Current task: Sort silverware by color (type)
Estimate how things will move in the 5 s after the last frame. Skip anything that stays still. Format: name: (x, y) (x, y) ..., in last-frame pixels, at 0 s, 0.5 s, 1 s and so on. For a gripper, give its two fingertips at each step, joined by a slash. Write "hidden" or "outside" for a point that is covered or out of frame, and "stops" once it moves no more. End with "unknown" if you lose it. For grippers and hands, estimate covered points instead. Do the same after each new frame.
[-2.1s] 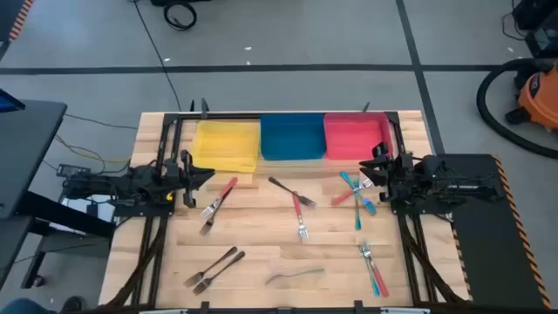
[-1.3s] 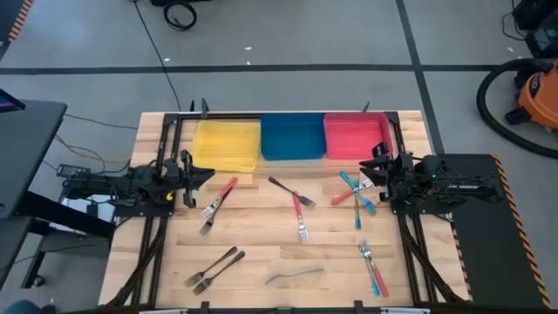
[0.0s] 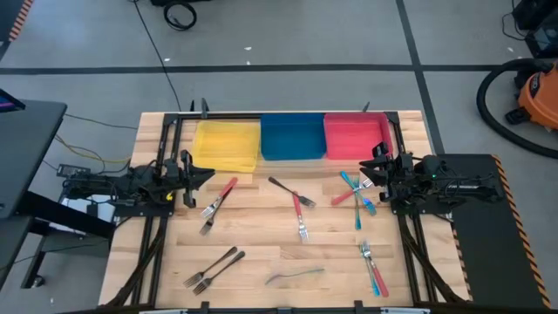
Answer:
robot's left gripper: (215, 170)/(215, 173) (215, 170)/(215, 173) (215, 170)/(215, 172) (216, 171)/(216, 173) (217, 171)/(217, 173) (217, 171)/(217, 173) (217, 170)/(217, 172) (216, 169)/(217, 172) (211, 159)/(213, 166) (216, 160)/(219, 167) (225, 174)/(229, 179)
robot's right gripper: (361, 168)/(360, 163) (361, 168)/(360, 163) (361, 168)/(360, 163) (362, 163)/(362, 158) (365, 158)/(365, 153) (364, 159)/(364, 154) (364, 159)/(364, 154) (363, 161)/(362, 156) (363, 160)/(362, 155) (370, 150)/(370, 145) (356, 146)/(359, 139)

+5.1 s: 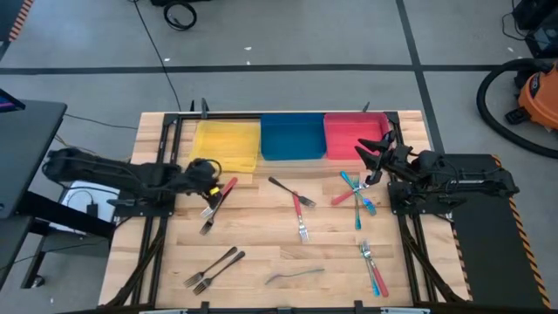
red-handled fork: (220, 197) (220, 197) (220, 197) (220, 197) (220, 177) (220, 145) (221, 138) (224, 147) (225, 152) stops
robot's left gripper: (219, 182)/(223, 187) (217, 191)/(221, 195) (215, 198)/(220, 202) (216, 198)/(217, 199) (219, 190)/(219, 190) (224, 136)/(224, 136) (223, 146)/(223, 147) (220, 150)/(221, 152) (218, 148)/(220, 153) (220, 147)/(223, 152) (231, 157)/(233, 162)
robot's right gripper: (355, 146)/(358, 139) (355, 145)/(358, 138) (355, 145)/(357, 139) (355, 145)/(358, 139) (355, 145)/(358, 139) (355, 145)/(358, 139) (354, 146)/(356, 140) (353, 147)/(356, 141) (352, 149)/(355, 142) (343, 154)/(344, 147) (314, 164)/(316, 158)

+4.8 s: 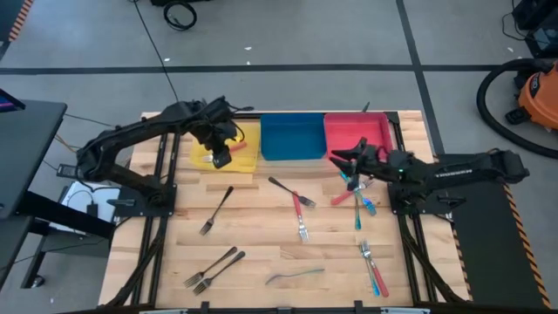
dark metal fork: (292, 192) (292, 192) (292, 192) (292, 192) (293, 192) (294, 189) (295, 172) (297, 135) (298, 133) (297, 139) (296, 146)
robot's left gripper: (228, 151)/(230, 157) (232, 172)/(233, 178) (241, 187)/(242, 193) (247, 180)/(248, 186) (249, 178)/(250, 184) (249, 178)/(250, 184) (248, 178)/(249, 184) (247, 166)/(248, 172) (235, 136)/(238, 142) (236, 129)/(239, 135) (236, 129)/(239, 134)
robot's right gripper: (328, 158)/(330, 152) (300, 173)/(302, 167) (287, 186)/(289, 180) (285, 197)/(286, 191) (286, 193)/(288, 187) (288, 190)/(288, 190) (287, 172)/(287, 172) (293, 125)/(293, 124) (289, 130)/(289, 130) (287, 141)/(288, 140) (289, 143)/(290, 140)

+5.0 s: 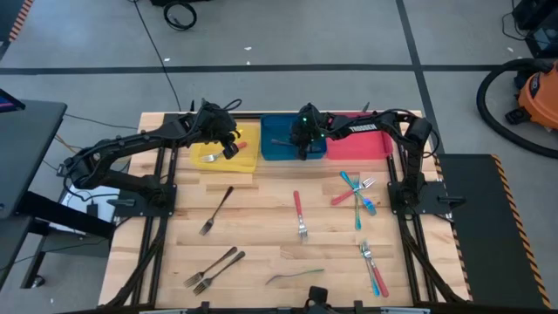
robot's left gripper: (236, 129)/(239, 134) (237, 131)/(239, 137) (243, 143)/(245, 149) (247, 146)/(249, 152) (248, 149)/(250, 156) (248, 150)/(251, 155) (248, 150)/(250, 155) (247, 150)/(250, 156) (247, 157)/(250, 162) (249, 164)/(250, 170) (249, 164)/(250, 171)
robot's right gripper: (289, 143)/(290, 140) (297, 134)/(299, 130) (328, 159)/(330, 156) (316, 209)/(317, 204) (299, 251)/(298, 246) (298, 277)/(297, 273) (298, 278)/(297, 273) (301, 278)/(300, 273) (300, 270)/(299, 269) (307, 229)/(307, 229) (327, 164)/(327, 164)

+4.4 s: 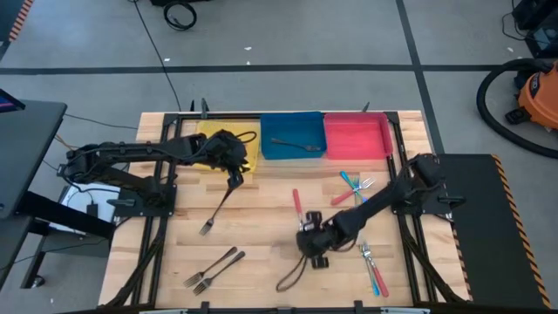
silver fork: hidden hidden hidden (367, 136) (360, 139) (350, 141) stops
red-handled fork: (300, 214) (299, 208) (299, 203) (298, 198) stops
robot's left gripper: (248, 163)/(250, 169) (249, 164)/(250, 171) (251, 163)/(251, 169) (249, 144)/(251, 151) (244, 132)/(246, 138) (244, 132)/(246, 138) (249, 139)/(251, 145) (254, 147)/(255, 153) stops
robot's right gripper: (305, 241)/(305, 241) (318, 179)/(318, 179) (357, 132)/(357, 132) (362, 136)/(362, 136) (357, 141)/(357, 141) (355, 148)/(357, 146) (356, 143)/(358, 140) (358, 176)/(362, 174) (365, 209)/(369, 206) (369, 247)/(373, 245) (375, 261)/(380, 259)

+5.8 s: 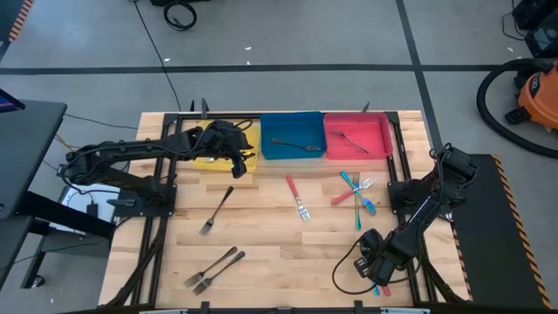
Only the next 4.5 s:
red-handled fork: (376, 270) (376, 265) (357, 236) (319, 180) (300, 165) (293, 162) (288, 162) stops
robot's left gripper: (253, 147)/(255, 154) (253, 148)/(255, 154) (254, 147)/(255, 153) (261, 151)/(263, 160) (286, 164)/(288, 172) (295, 162)/(295, 171) (294, 159)/(294, 163) stops
robot's right gripper: (375, 265)/(378, 263) (376, 262)/(377, 261) (356, 229)/(356, 229) (315, 176)/(316, 175) (296, 158)/(296, 157) (289, 160)/(290, 159) (286, 159)/(286, 158) stops

